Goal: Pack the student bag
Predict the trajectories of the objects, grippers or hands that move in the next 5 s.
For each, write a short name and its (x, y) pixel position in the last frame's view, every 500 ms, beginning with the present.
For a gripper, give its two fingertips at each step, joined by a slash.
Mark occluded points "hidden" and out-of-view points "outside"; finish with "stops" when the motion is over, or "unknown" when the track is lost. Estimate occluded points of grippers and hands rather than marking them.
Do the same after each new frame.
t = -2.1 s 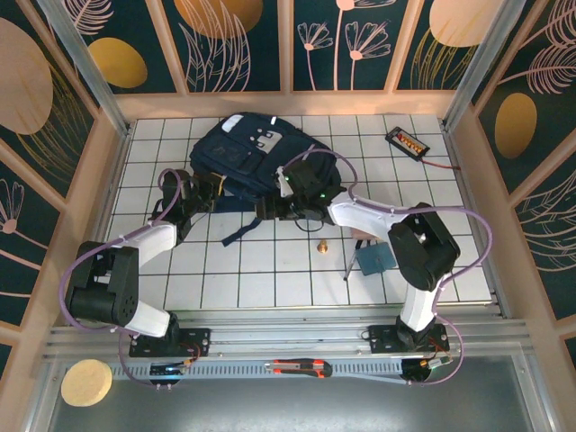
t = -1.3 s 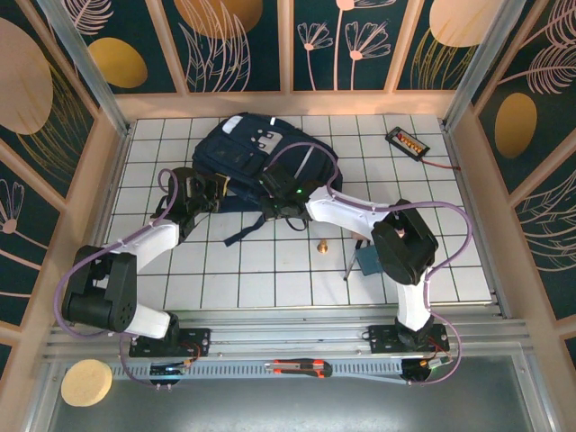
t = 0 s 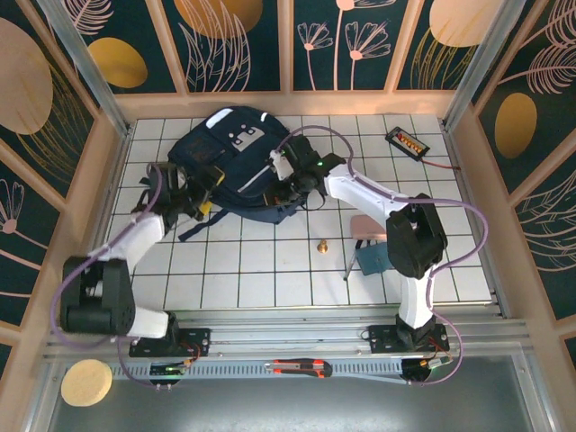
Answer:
navy blue backpack: (238, 163) (238, 163) (238, 163) (237, 161) (232, 164) (226, 166) (220, 168) (245, 168) (248, 168) (249, 168) (238, 170)
robot's left gripper: (209, 201)/(220, 176) (237, 224)/(244, 197) (252, 216)/(257, 199) (256, 210)/(257, 205) (250, 208)/(251, 206) (232, 212)/(233, 211) (210, 213)/(211, 211) (185, 206)/(204, 187) (234, 229)/(246, 204) (235, 221)/(236, 219) (230, 218)/(232, 216)
robot's right gripper: (268, 201)/(268, 201) (293, 207)/(307, 203) (281, 210)/(293, 204) (273, 212)/(284, 204) (277, 211)/(278, 211) (289, 206)/(289, 206) (284, 198)/(284, 198) (272, 213)/(272, 213) (261, 223)/(261, 223) (281, 211)/(281, 211) (287, 191)/(287, 191)

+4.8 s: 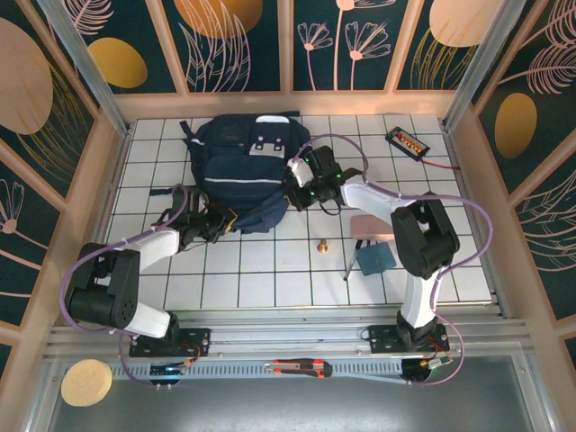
navy blue backpack: (247, 169) (226, 171) (225, 174) (225, 177) (224, 178) (224, 178) (224, 178) (220, 179) (215, 179) (211, 180) (211, 186)
robot's left gripper: (232, 220)/(233, 219) (220, 224)/(221, 222) (216, 230)/(218, 229) (216, 232)/(217, 231) (216, 234)/(218, 232) (217, 234)/(218, 232) (217, 234)/(218, 232) (217, 234)/(219, 233) (217, 233)/(218, 231) (205, 235)/(207, 233) (194, 251)/(212, 232)
robot's right gripper: (292, 197)/(292, 197) (292, 178)/(293, 178) (303, 180)/(310, 173) (276, 207)/(281, 196) (269, 211)/(276, 199) (268, 218)/(274, 206) (267, 219)/(271, 209) (269, 212)/(269, 212) (274, 208)/(274, 208) (287, 182)/(287, 182) (290, 187)/(300, 178)

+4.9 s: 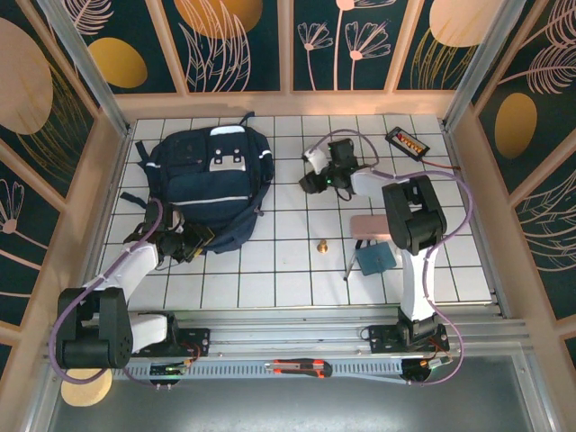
robot's left gripper: (201, 247)/(210, 238) (171, 219)/(199, 204) (192, 221)/(218, 208) (204, 225)/(220, 210) (203, 223)/(218, 205) (212, 197)/(235, 191) (223, 185)/(240, 190) (221, 196)/(237, 203) (230, 207)/(230, 207) (234, 199)/(234, 199) (237, 201)/(237, 202)
robot's right gripper: (301, 182)/(310, 174) (276, 166)/(288, 166) (259, 191)/(271, 195) (261, 197)/(262, 197) (265, 203)/(265, 203) (254, 174)/(254, 174) (247, 174)/(248, 174) (243, 174)/(244, 174) (256, 161)/(267, 166) (249, 208)/(257, 198) (250, 211)/(258, 202)

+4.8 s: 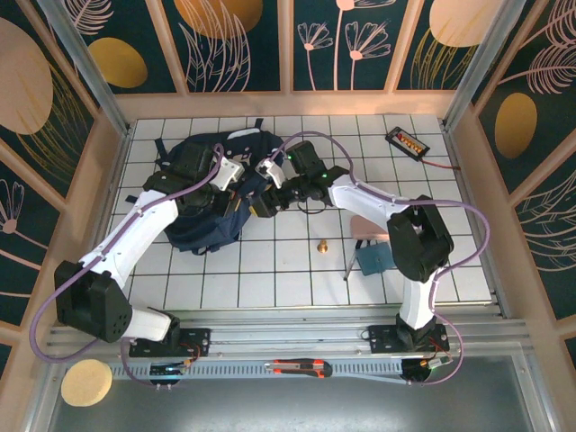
navy blue backpack: (215, 186) (217, 183) (218, 179) (218, 182) (218, 186) (218, 188) (214, 184) (213, 193) (212, 196) stops
robot's left gripper: (235, 201)/(236, 202) (238, 201)/(239, 201) (233, 176)/(234, 176) (235, 176)/(236, 176) (230, 191)/(231, 191) (232, 190)/(233, 190) (231, 182)/(232, 182) (229, 187)/(229, 187) (232, 188)/(232, 188) stops
robot's right gripper: (251, 210)/(259, 201) (248, 208)/(253, 202) (249, 181)/(249, 181) (262, 175)/(262, 175) (289, 172)/(297, 165) (251, 190)/(257, 183) (241, 166)/(244, 166) (269, 186)/(280, 181) (254, 192)/(259, 184) (243, 196)/(247, 189) (247, 194)/(247, 194)

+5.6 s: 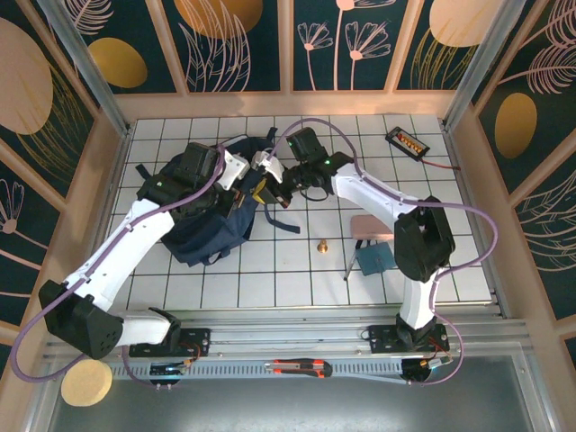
robot's left gripper: (237, 196)/(238, 196) (237, 193)/(241, 195) (221, 191)/(250, 208) (236, 215)/(237, 216) (240, 217)/(241, 217) (229, 226)/(229, 227) (230, 225)/(230, 225) (229, 223)/(230, 223) (229, 223)/(230, 223) (230, 222)/(230, 223) (222, 215)/(246, 229)
robot's right gripper: (257, 196)/(257, 196) (269, 190)/(269, 190) (261, 185)/(261, 185) (264, 186)/(264, 186) (268, 200)/(268, 200) (312, 157)/(312, 157) (278, 198)/(284, 189) (272, 201)/(278, 191) (267, 203)/(272, 196) (282, 191)/(282, 191) (297, 191)/(305, 186)

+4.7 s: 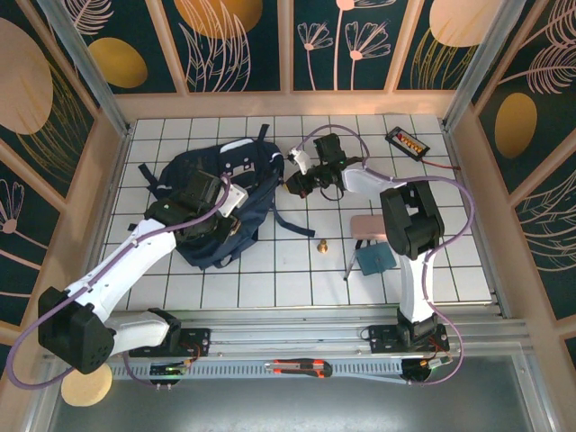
navy blue backpack: (218, 200) (222, 206) (223, 208) (223, 208) (223, 207) (221, 208) (218, 210) (217, 215) (217, 214) stops
robot's left gripper: (232, 223)/(233, 223) (220, 205)/(245, 219) (228, 210)/(248, 226) (234, 213)/(254, 230) (237, 217)/(258, 237) (246, 225)/(246, 226) (241, 212)/(242, 212) (233, 209)/(234, 209) (233, 205)/(233, 206) stops
robot's right gripper: (286, 186)/(286, 186) (297, 182)/(305, 178) (283, 181)/(290, 173) (284, 186)/(290, 178) (284, 187)/(290, 180) (285, 189)/(291, 181) (273, 194)/(276, 181) (266, 206)/(267, 192) (266, 213)/(267, 200) (258, 207)/(258, 204) (263, 202)/(263, 202)

